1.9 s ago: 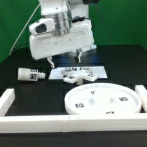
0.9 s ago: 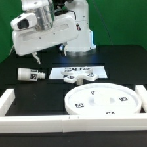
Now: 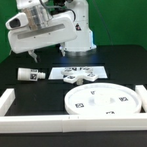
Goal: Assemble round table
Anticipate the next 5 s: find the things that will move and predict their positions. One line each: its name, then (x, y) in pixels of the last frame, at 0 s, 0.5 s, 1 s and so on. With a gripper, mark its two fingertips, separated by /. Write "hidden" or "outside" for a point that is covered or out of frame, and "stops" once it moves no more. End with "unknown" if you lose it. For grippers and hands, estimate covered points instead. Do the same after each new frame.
gripper: (40, 61)/(60, 57) (39, 59)/(58, 56) (40, 60)/(59, 56) (39, 60)/(57, 58) (37, 60)/(53, 58) (39, 59)/(48, 61) (32, 63)/(37, 65) (34, 64)/(39, 66) (27, 66)/(30, 68) (22, 70)/(22, 72) (24, 71)/(24, 74)

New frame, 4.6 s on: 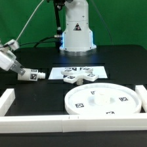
white cylindrical table leg: (30, 74) (30, 74) (30, 74) (31, 75) (31, 66) (36, 59) (45, 56) (58, 55) (74, 55) (87, 56) (92, 60)
gripper: (23, 71)/(23, 74) (24, 72)/(24, 75) (25, 75)/(25, 79) (25, 76)/(25, 78) (26, 70)/(27, 71) (24, 62)/(27, 62) (40, 51)/(45, 50) (52, 51)/(57, 50) (72, 48)/(82, 46) (81, 52)/(95, 52) (85, 54)/(99, 54)

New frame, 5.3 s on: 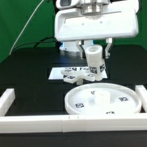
white cylindrical table leg: (96, 62) (102, 63) (106, 63) (105, 66) (105, 69) (103, 71) (102, 74) (103, 78) (103, 80) stops
gripper: (87, 59)/(102, 58) (87, 59)/(103, 58) (97, 59)/(115, 59) (97, 63)/(114, 62) (96, 64)/(113, 64) (96, 66)/(113, 65) (93, 70)/(109, 70) (95, 74)/(111, 74) (95, 75)/(112, 76) (90, 76)/(115, 76) (93, 74)/(119, 74)

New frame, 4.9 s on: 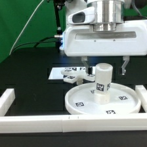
white cylindrical table leg: (104, 81) (103, 81) (103, 81) (103, 81) (103, 81) (102, 82) (100, 82) (100, 82) (102, 81) (103, 82) (104, 82)
gripper: (92, 74)/(119, 74) (90, 74)/(117, 75) (94, 74)/(110, 75) (96, 73)/(106, 77) (104, 72)/(106, 77) (98, 72)/(113, 77) (92, 73)/(116, 77) (88, 75)/(113, 76) (95, 75)/(108, 77) (102, 74)/(106, 78) (104, 73)/(109, 78)

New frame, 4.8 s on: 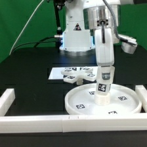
gripper: (106, 74)/(106, 78) (99, 73)/(117, 78) (92, 74)/(116, 76) (96, 75)/(111, 76) (99, 74)/(107, 78) (104, 74)/(104, 78) (99, 72)/(112, 77) (91, 73)/(115, 76) (94, 74)/(110, 76) (95, 74)/(105, 77) (105, 73)/(105, 77)

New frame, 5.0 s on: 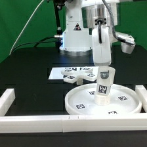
gripper: (105, 73)/(105, 77) (103, 72)/(107, 78) (97, 72)/(113, 77) (92, 74)/(113, 78) (98, 74)/(107, 78) (104, 74)/(104, 78) (106, 74)/(101, 78) (99, 73)/(105, 79) (93, 75)/(113, 79) (88, 77)/(111, 79) (97, 78)/(117, 79)

